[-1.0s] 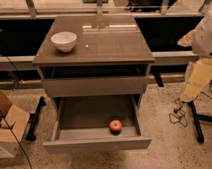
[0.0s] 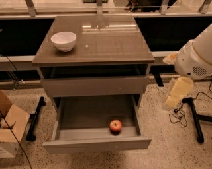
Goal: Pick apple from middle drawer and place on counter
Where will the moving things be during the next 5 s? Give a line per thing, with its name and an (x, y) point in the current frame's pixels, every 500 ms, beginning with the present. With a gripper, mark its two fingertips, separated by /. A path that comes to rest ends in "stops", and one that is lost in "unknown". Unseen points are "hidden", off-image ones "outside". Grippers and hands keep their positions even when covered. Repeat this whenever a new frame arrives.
robot gripper with yellow fingers: (166, 109)/(164, 61) (158, 112)/(158, 69) (153, 113)/(153, 73) (146, 115)/(147, 78) (137, 118)/(142, 84) (130, 120)/(137, 89) (128, 121)/(136, 90) (120, 123)/(130, 94) (114, 124)/(124, 99) (111, 129)/(120, 107) (111, 134)/(118, 116)

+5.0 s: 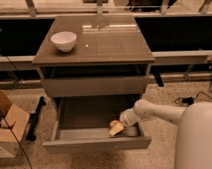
red apple: (116, 126) (114, 126) (112, 125) (112, 123) (116, 118) (122, 107) (134, 87) (139, 66) (131, 46) (122, 35) (115, 37)
robot gripper with yellow fingers: (111, 134)/(118, 116) (110, 133)/(116, 118) (109, 132)/(115, 119) (110, 130)/(116, 119) (114, 126)/(119, 114) (120, 116)/(126, 103) (132, 97)/(138, 81) (138, 77)/(144, 60) (131, 56)/(136, 39) (121, 45)/(127, 28) (114, 46)/(120, 32)

